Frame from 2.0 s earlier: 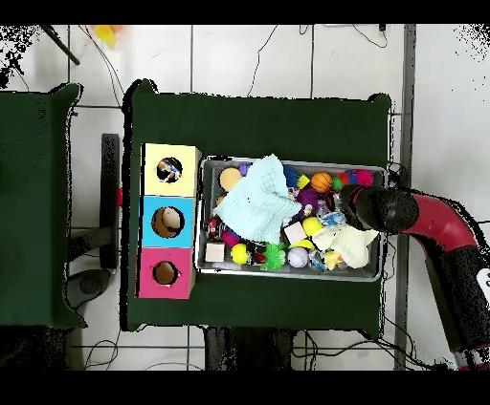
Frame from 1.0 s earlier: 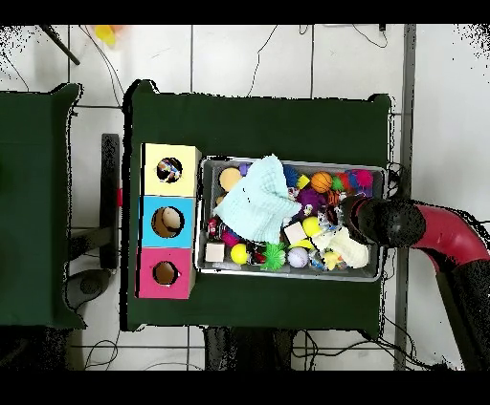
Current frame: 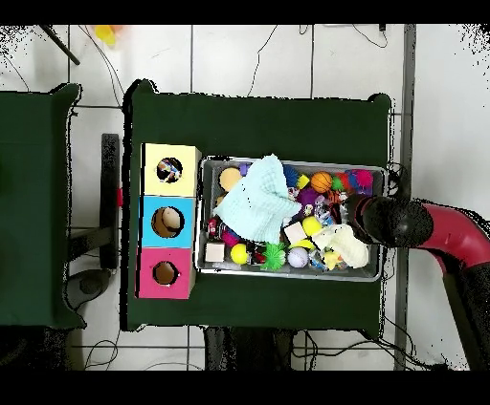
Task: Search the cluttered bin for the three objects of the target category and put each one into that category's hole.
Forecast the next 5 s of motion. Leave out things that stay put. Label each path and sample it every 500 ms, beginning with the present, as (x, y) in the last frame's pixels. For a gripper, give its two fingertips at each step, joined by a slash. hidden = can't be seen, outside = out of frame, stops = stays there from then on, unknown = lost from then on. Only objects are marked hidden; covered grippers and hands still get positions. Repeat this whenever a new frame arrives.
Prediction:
gripper: (333, 204)/(346, 200) (337, 204)/(351, 200) (326, 206)/(340, 201) (311, 209)/(323, 205) (300, 212)/(312, 208) (303, 212)/(315, 207) (320, 205)/(333, 200) (323, 202)/(337, 198) (314, 203)/(327, 199) stops

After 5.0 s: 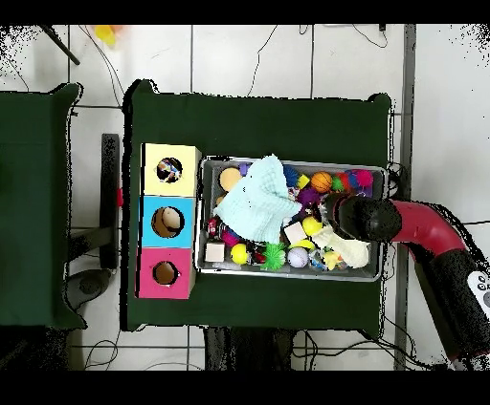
gripper: (313, 203)/(326, 199) (318, 198)/(331, 194) (329, 196)/(343, 192) (328, 196)/(341, 192) (327, 197)/(340, 192) (323, 200)/(336, 195) (325, 201)/(338, 197) (329, 200)/(334, 199) (326, 198)/(326, 198) (318, 200)/(331, 195) (319, 201)/(331, 196)

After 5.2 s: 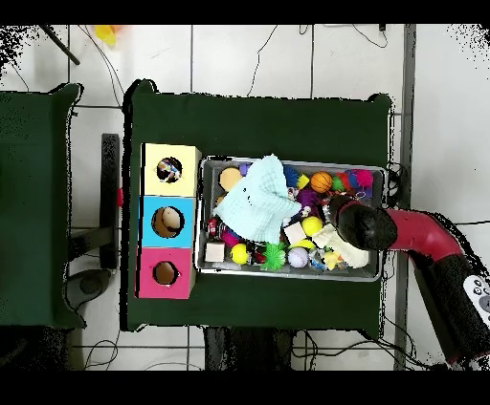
blue and white wrapped candy: (326, 212) (342, 216) (343, 216) (342, 215) (338, 213) (322, 208) (309, 210) (301, 217) (290, 220) (266, 224) (248, 231)
gripper: (320, 201)/(333, 196) (335, 205)/(348, 201) (342, 205)/(349, 203) (337, 203)/(344, 201) (337, 201)/(344, 199) (319, 196)/(324, 194) (308, 198)/(313, 196) (303, 207)/(308, 205) (297, 208)/(302, 206) (279, 214)/(285, 213) (259, 230)/(264, 231)

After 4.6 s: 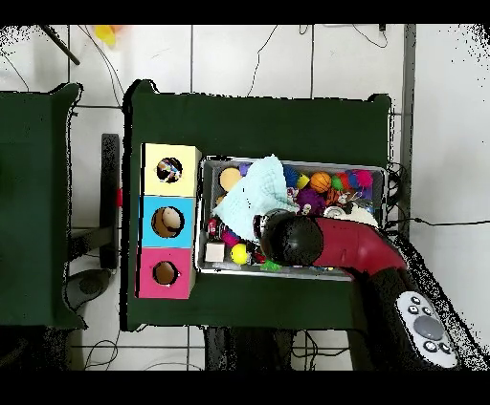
blue and white wrapped candy: (261, 225) (245, 232) (244, 234) (242, 238) (233, 246) hidden hidden hidden hidden hidden hidden
gripper: (273, 219)/(278, 218) (256, 233)/(261, 233) (259, 233)/(265, 234) (259, 237)/(265, 238) (251, 246)/(257, 248) (220, 237)/(225, 237) (196, 236)/(201, 236) (193, 236)/(199, 236) (181, 240)/(187, 240) (168, 247)/(173, 248) (169, 241)/(174, 243)

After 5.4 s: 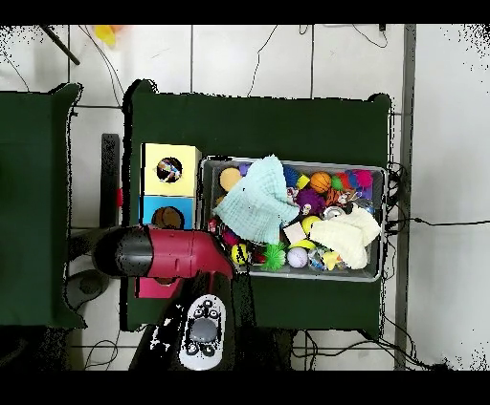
gripper: (171, 234)/(176, 236) (168, 219)/(173, 220) (164, 201)/(170, 202) (168, 198)/(184, 202) (175, 199)/(191, 204) (175, 198)/(190, 203) (173, 193)/(187, 197) (179, 189)/(179, 189) (181, 195)/(181, 195) (183, 216)/(183, 216) (182, 220)/(182, 220)

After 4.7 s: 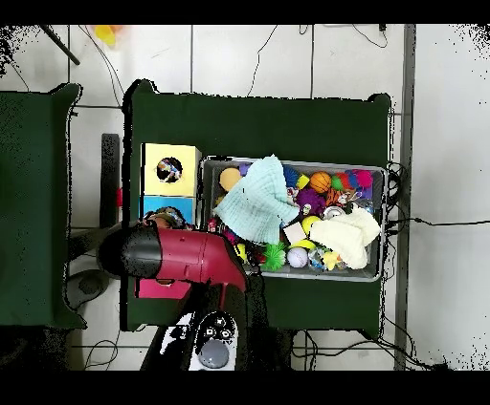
gripper: (182, 220)/(182, 220) (184, 220)/(184, 220) (187, 219)/(187, 219) (186, 220)/(186, 220) (185, 221)/(185, 221) (164, 228)/(164, 228) (178, 216)/(178, 216) (192, 209)/(192, 209) (184, 213)/(184, 213) (185, 213)/(185, 213) (188, 208)/(188, 208)

